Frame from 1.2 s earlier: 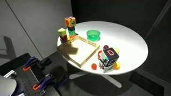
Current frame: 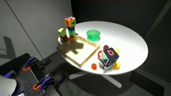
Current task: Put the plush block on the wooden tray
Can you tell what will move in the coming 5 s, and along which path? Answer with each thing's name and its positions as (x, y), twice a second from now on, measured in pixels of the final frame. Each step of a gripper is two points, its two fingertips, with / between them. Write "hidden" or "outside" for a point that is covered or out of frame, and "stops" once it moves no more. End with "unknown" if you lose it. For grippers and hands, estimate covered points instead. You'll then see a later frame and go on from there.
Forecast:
gripper: outside outside outside outside (76, 4)/(67, 3) (76, 9)/(67, 8) (74, 14)/(67, 13) (73, 16)/(66, 14) (73, 18)/(67, 16) (72, 19)/(67, 18) (72, 20)/(67, 18)

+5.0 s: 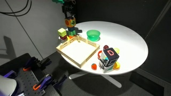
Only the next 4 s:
orange multicolored plush block: (70, 22) (71, 22) (71, 22) (72, 21) (73, 19) (73, 17) (76, 21) (78, 29) (78, 43)
gripper: (72, 20)/(67, 18) (73, 20)/(67, 18) (74, 21)/(67, 19) (73, 21)/(69, 19) (73, 17)/(70, 16) (73, 14)/(71, 14) (76, 19)/(74, 18) (78, 24)/(75, 24) (78, 22)/(70, 21)

